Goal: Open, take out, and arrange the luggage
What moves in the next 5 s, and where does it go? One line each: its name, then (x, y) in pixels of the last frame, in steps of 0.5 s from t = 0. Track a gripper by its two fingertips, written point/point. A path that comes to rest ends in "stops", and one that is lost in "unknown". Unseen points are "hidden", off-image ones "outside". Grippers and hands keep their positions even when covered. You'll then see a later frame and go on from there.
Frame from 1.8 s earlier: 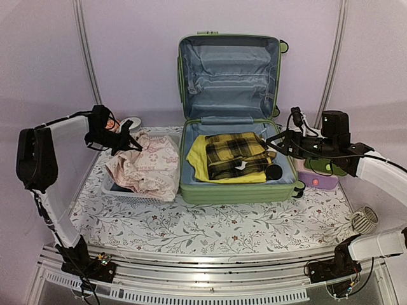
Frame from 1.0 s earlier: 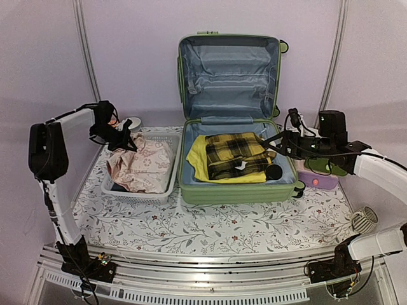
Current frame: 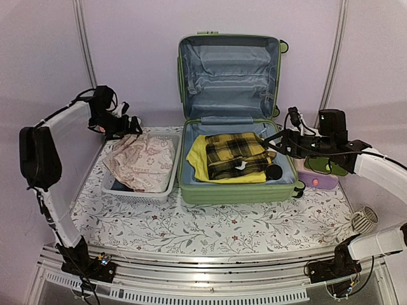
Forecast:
robot's left gripper: (124, 138)/(142, 133) (91, 122)/(114, 118) (115, 126)/(128, 124) (130, 129)/(135, 128) (138, 136)/(139, 136) (133, 145)/(133, 145) (139, 151)/(139, 151) (131, 149)/(131, 149) (111, 147)/(128, 147) (109, 150)/(127, 149) (119, 160)/(121, 159)
robot's right gripper: (265, 142)/(276, 146) (264, 142)/(275, 147) (264, 142)/(276, 146) (269, 136)/(282, 140) (270, 135)/(285, 139) stops

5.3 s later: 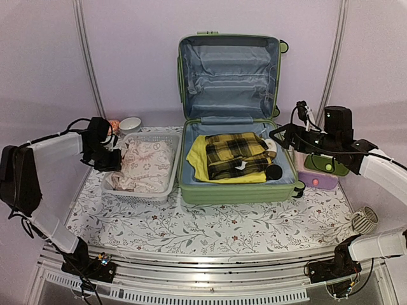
robot's left gripper: (119, 169)/(121, 169) (109, 158)/(127, 156) (133, 138)/(133, 138) (133, 149)/(133, 149) (138, 140)/(139, 140) (154, 148)/(154, 148) (164, 157)/(164, 156) (151, 166)/(151, 166) (149, 174)/(149, 174) (142, 152)/(142, 152) (136, 144)/(136, 144)

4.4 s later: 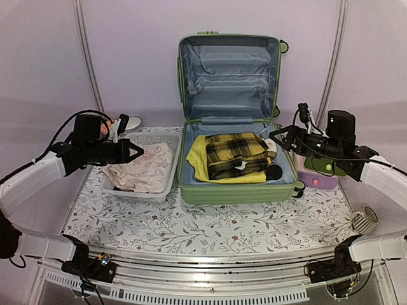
robot's left gripper: (143, 152)/(143, 152) (136, 145)/(137, 145) (133, 139)/(134, 139) (131, 136)/(133, 136) (129, 136)/(131, 136) (131, 144)/(141, 143) (146, 158)/(160, 156) (166, 163)/(179, 165) (161, 155)/(175, 158) (160, 154)/(174, 159) (158, 153)/(172, 158)
robot's right gripper: (270, 135)/(282, 140) (270, 138)/(282, 143) (270, 137)/(282, 143) (270, 139)/(282, 144) (270, 139)/(282, 144) (271, 141)/(285, 148) (267, 151)/(282, 158) (243, 162)/(260, 160) (235, 167)/(250, 149) (240, 149)/(255, 126) (243, 160)/(253, 134)

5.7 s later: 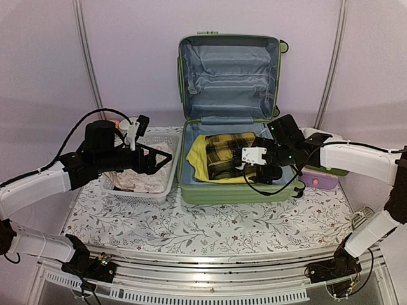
robot's right gripper: (250, 178)/(251, 151) (251, 181)/(250, 154) (248, 178)/(247, 151) (245, 176)/(244, 151) (241, 174)/(241, 147) (240, 179)/(239, 153) (236, 171)/(237, 149) (233, 162)/(233, 155) (233, 161)/(233, 159) (233, 147)/(233, 146) (225, 155)/(225, 154)

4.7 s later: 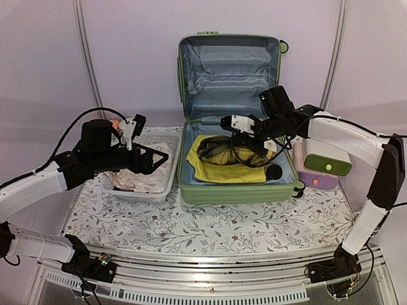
yellow and black plaid garment: (233, 151) (227, 166) (223, 172) (222, 175) (221, 177) (218, 176) (209, 169) (197, 172) (192, 177) stops
robot's left gripper: (152, 151)/(168, 157) (152, 159)/(168, 162) (175, 174)/(187, 161) (184, 186)/(193, 161) (193, 196)/(200, 171) (193, 182)/(194, 181) (183, 157)/(183, 156) (166, 177)/(167, 176) (148, 186)/(163, 175) (147, 181)/(158, 167) (161, 179)/(166, 169)
robot's right gripper: (231, 143)/(231, 142) (224, 161)/(224, 159) (219, 167)/(219, 166) (219, 174)/(219, 172) (218, 176)/(218, 175) (218, 190)/(216, 175) (223, 169)/(224, 150) (217, 159)/(223, 144) (211, 161)/(218, 148) (209, 166)/(216, 154) (209, 166)/(216, 155)

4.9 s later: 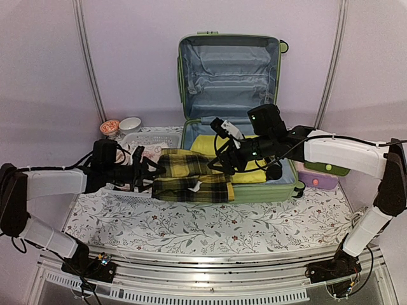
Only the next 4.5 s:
yellow and black plaid garment: (191, 177) (190, 173) (153, 149) (146, 153) (140, 157) stops
robot's left gripper: (159, 181)/(165, 170) (166, 159)/(166, 159) (128, 141)/(129, 140) (122, 153)/(123, 153) (115, 153)/(122, 153) (90, 130)/(112, 128) (112, 146)/(123, 144) (139, 149)/(139, 149) (145, 167)/(145, 167) (122, 151)/(138, 147)
robot's right gripper: (209, 166)/(216, 155) (209, 167)/(217, 156) (211, 168)/(219, 156) (213, 170)/(220, 159) (213, 168)/(221, 156) (215, 162)/(224, 150) (231, 156)/(247, 144) (243, 167)/(259, 159) (248, 171)/(264, 167) (246, 167)/(267, 166)

